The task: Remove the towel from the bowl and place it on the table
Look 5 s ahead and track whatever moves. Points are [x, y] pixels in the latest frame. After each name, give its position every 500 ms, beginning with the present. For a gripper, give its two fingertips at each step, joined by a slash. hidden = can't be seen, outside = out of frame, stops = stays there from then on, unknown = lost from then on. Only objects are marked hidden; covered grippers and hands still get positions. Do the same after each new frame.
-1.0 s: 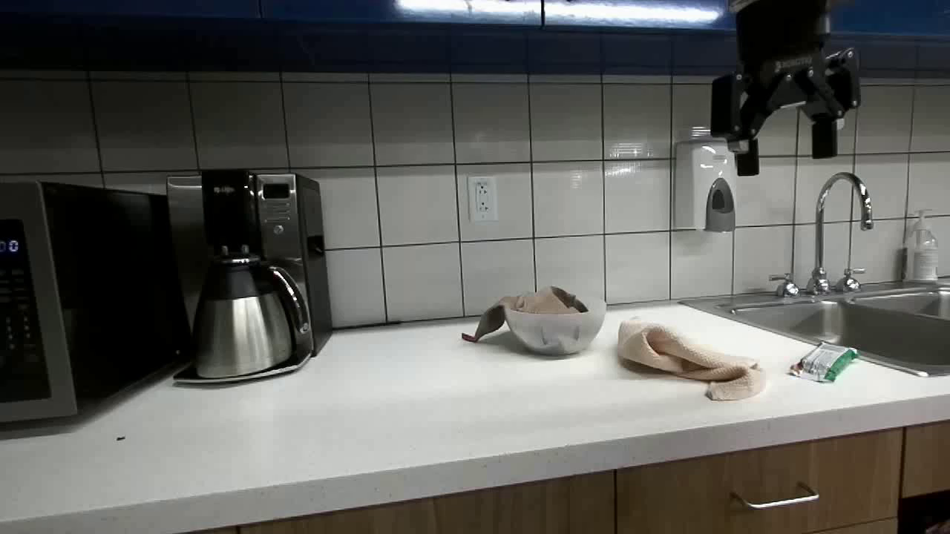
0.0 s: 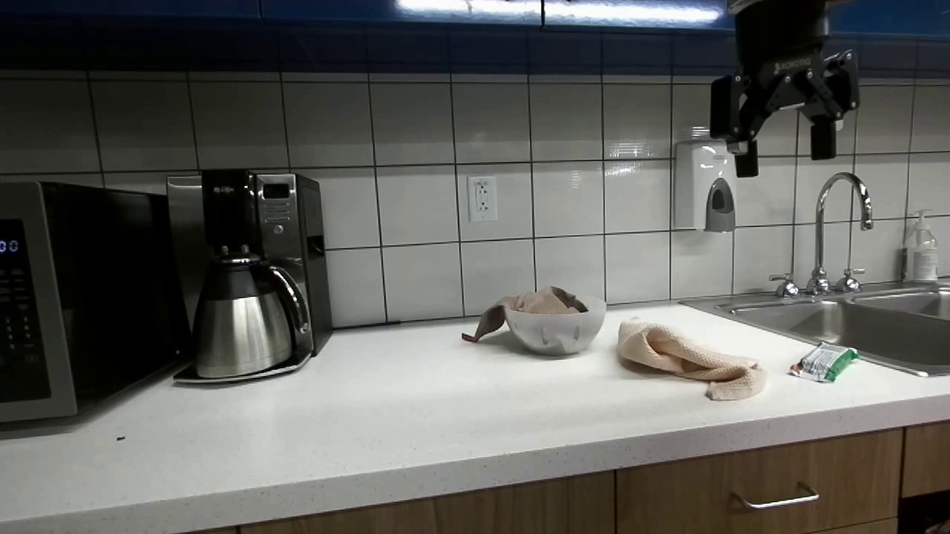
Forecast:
gripper: [818, 159]/[752, 175] [767, 189]/[709, 204] [714, 231]/[664, 244] [672, 255]/[630, 269] [633, 267]/[596, 281] [606, 281]/[571, 294] [586, 296]/[553, 308] [579, 313]/[548, 325] [570, 324]/[548, 333] [559, 327]/[555, 328] [560, 312]/[557, 313]

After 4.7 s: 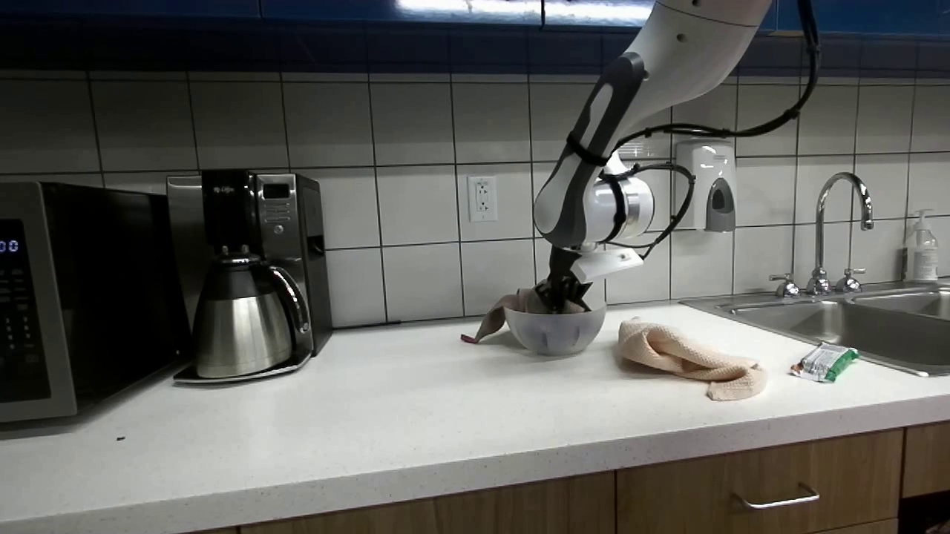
brown towel: [539, 320] [541, 305] [542, 290] [536, 275] [514, 260] [491, 297] [469, 334] [468, 360] [473, 377] stops
gripper: [559, 321]/[556, 322] [562, 304]/[559, 305] [562, 279]/[559, 280] [557, 255]/[554, 257] [534, 236]/[531, 238] [499, 250]/[496, 252] [483, 305]/[480, 307] [493, 343]/[489, 346] [507, 343]/[489, 357] [514, 331]/[485, 353] [519, 325]/[488, 344]

